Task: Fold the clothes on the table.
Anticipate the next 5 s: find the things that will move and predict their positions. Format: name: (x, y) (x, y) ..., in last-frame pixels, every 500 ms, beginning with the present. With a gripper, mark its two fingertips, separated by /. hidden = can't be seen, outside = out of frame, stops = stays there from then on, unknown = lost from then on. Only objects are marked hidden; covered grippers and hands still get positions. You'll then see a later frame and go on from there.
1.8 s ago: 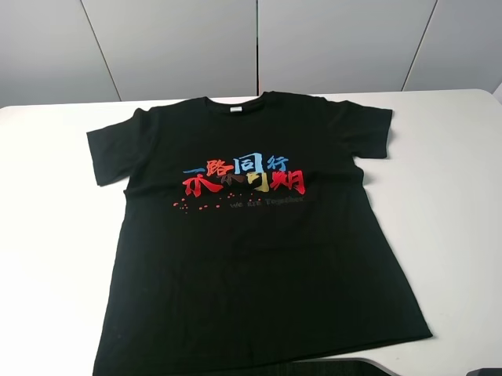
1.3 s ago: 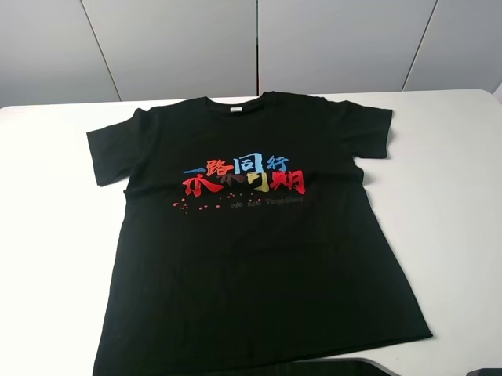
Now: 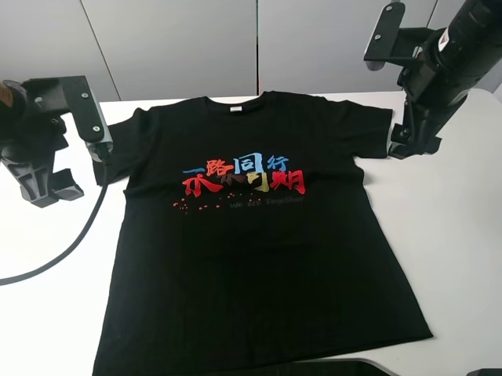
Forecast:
left gripper: (47, 204)/(75, 196) (79, 206)/(100, 199) (95, 208)/(113, 203) (102, 211)/(120, 206) (113, 213)/(129, 207) (119, 205)/(135, 198) (119, 207)/(136, 200) (118, 208)/(135, 201) (114, 218)/(130, 208) stops
right gripper: (396, 155)/(430, 150) (382, 172)/(410, 167) (372, 185)/(395, 180) (363, 186)/(381, 182) (355, 188)/(375, 185) (347, 188)/(366, 183) stops

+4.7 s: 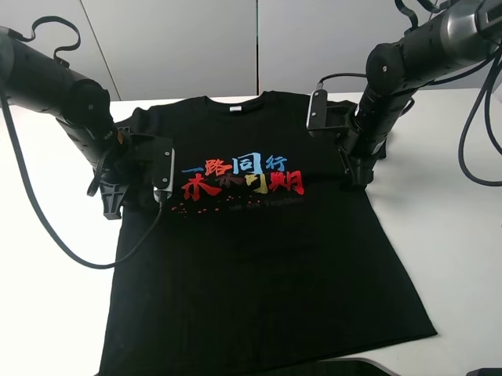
left gripper: (113, 219)/(129, 208) (114, 217)/(129, 208) (115, 219)/(129, 208) (114, 221)/(129, 210) (114, 223)/(128, 211) (112, 221)/(127, 210) (110, 218)/(125, 207) (108, 216)/(122, 206) (107, 215)/(120, 205) (116, 221)/(129, 211) (126, 227)/(138, 217)
right gripper: (347, 188)/(366, 183) (345, 190)/(364, 184) (344, 190)/(363, 184) (344, 191)/(362, 184) (343, 191)/(362, 185) (343, 191)/(362, 185) (343, 191)/(361, 185) (345, 192)/(355, 188) stops

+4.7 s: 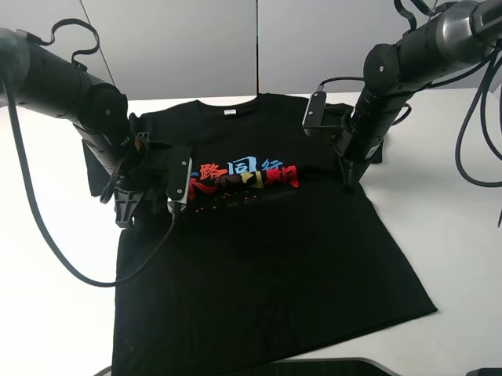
black printed T-shirt: (249, 231) (249, 231) (249, 231) (249, 231) (249, 231) (243, 229) (228, 223) (234, 195) (250, 155) (254, 107) (257, 64)
left gripper: (124, 227)/(136, 217) (128, 227)/(139, 218) (121, 222)/(132, 212) (117, 220)/(126, 212) (117, 222)/(126, 213) (109, 222)/(117, 213) (94, 219)/(99, 214) (120, 162)/(126, 159) (159, 84)/(166, 81) (116, 46)/(124, 43) (83, 11)/(91, 8)
right gripper: (346, 190)/(353, 188) (346, 190)/(353, 188) (347, 188)/(354, 186) (347, 188)/(354, 186) (346, 187)/(353, 186) (343, 187)/(350, 185) (338, 187)/(345, 185) (346, 159)/(353, 158) (360, 119)/(368, 117) (386, 71)/(394, 70) (406, 17)/(414, 17)

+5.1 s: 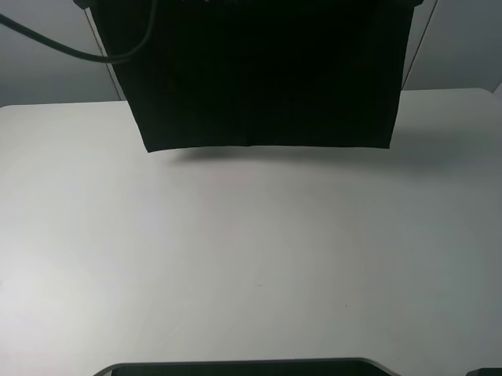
black printed T-shirt: (257, 60) (240, 63) (243, 106) (246, 150) (244, 170) (241, 175) (238, 158) (233, 156) (236, 158) (239, 161) (245, 162)
left gripper: (83, 7)/(91, 4) (86, 19)/(94, 18) (94, 75)/(103, 72) (100, 121)/(108, 118) (95, 159)/(104, 156) (94, 174)/(102, 171) (109, 143)/(117, 139) (112, 148)/(119, 144) (122, 162)/(128, 158) (131, 176)/(137, 170) (124, 148)/(134, 133)
right gripper: (406, 5)/(415, 5) (368, 26)/(377, 28) (359, 71)/(367, 74) (357, 125)/(365, 127) (358, 161)/(367, 163) (355, 172)/(363, 175) (338, 148)/(346, 152) (327, 156)/(334, 159) (322, 160)/(328, 163) (316, 163)/(323, 167) (314, 124)/(326, 135)

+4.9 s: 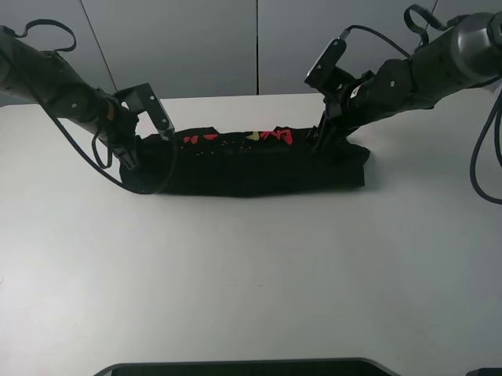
black printed T-shirt: (245, 162) (244, 162) (244, 162) (244, 162) (244, 162) (241, 162) (220, 164) (219, 167) (294, 171) (310, 156) (297, 153)
left gripper: (130, 169)/(141, 156) (103, 82)/(113, 62) (110, 94)/(112, 70) (115, 95)/(114, 69) (117, 95)/(115, 69) (117, 95)/(115, 69) (117, 95)/(115, 69) (117, 95)/(115, 69) (117, 94)/(115, 69) (118, 91)/(115, 67) (118, 89)/(115, 66)
right gripper: (308, 144)/(317, 155) (334, 62)/(357, 72) (372, 99)/(419, 96) (354, 149)/(393, 147) (337, 161)/(374, 164) (327, 161)/(361, 168) (311, 168)/(333, 176) (311, 172)/(320, 179) (380, 168)/(387, 174) (370, 128)/(377, 135) (322, 125)/(329, 131)

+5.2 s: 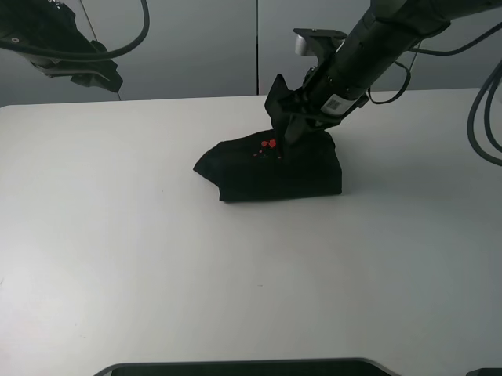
black printed T-shirt: (279, 157) (260, 163) (258, 165) (258, 165) (258, 164) (257, 162) (256, 162) (256, 162) (256, 162) (254, 165) (252, 167)
left gripper: (118, 89)/(115, 66) (118, 89)/(115, 66) (120, 88)/(117, 64) (120, 88)/(117, 64) (120, 88)/(117, 64) (121, 89)/(117, 64) (122, 90)/(118, 64) (120, 88)/(116, 62) (115, 79)/(108, 52) (113, 75)/(105, 48) (112, 74)/(104, 47)
right gripper: (285, 136)/(292, 142) (247, 153)/(255, 159) (228, 168)/(246, 177) (229, 165)/(251, 177) (235, 159)/(259, 173) (219, 150)/(243, 171) (196, 145)/(216, 163) (211, 125)/(229, 139) (215, 126)/(234, 142) (195, 135)/(215, 149) (182, 139)/(202, 151)

